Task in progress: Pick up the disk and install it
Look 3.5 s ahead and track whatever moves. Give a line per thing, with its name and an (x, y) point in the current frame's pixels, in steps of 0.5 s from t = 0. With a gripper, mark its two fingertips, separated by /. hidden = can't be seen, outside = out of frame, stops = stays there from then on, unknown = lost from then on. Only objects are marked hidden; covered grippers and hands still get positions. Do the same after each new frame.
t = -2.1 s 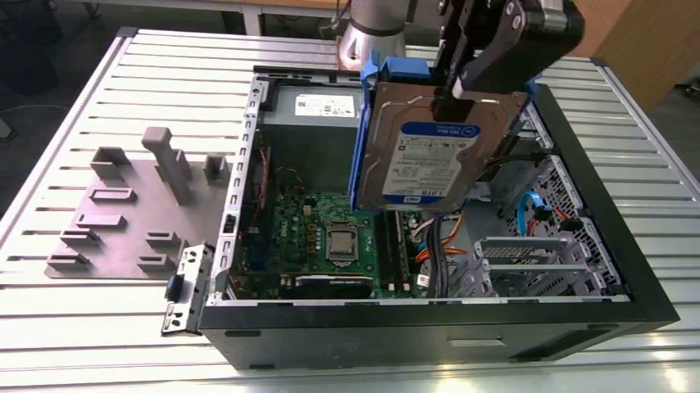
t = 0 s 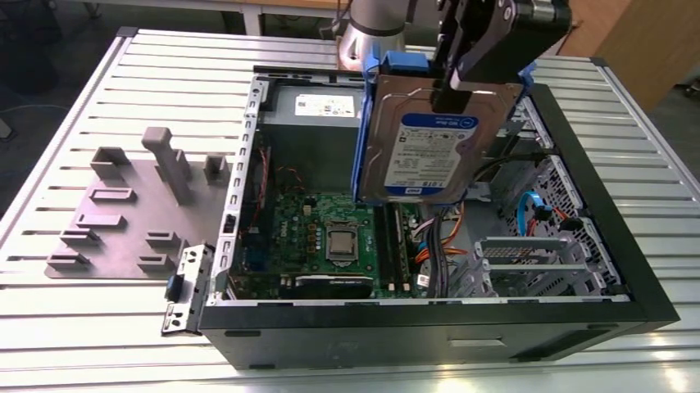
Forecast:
hard drive in blue caddy: (436, 132) (439, 138) (442, 140) (447, 140) (448, 140) stops
robot gripper: (447, 110)/(440, 88) (450, 117)/(443, 95) (455, 119)/(446, 98) (459, 120)/(450, 98) (460, 120)/(451, 98) (462, 120)/(453, 98) stops

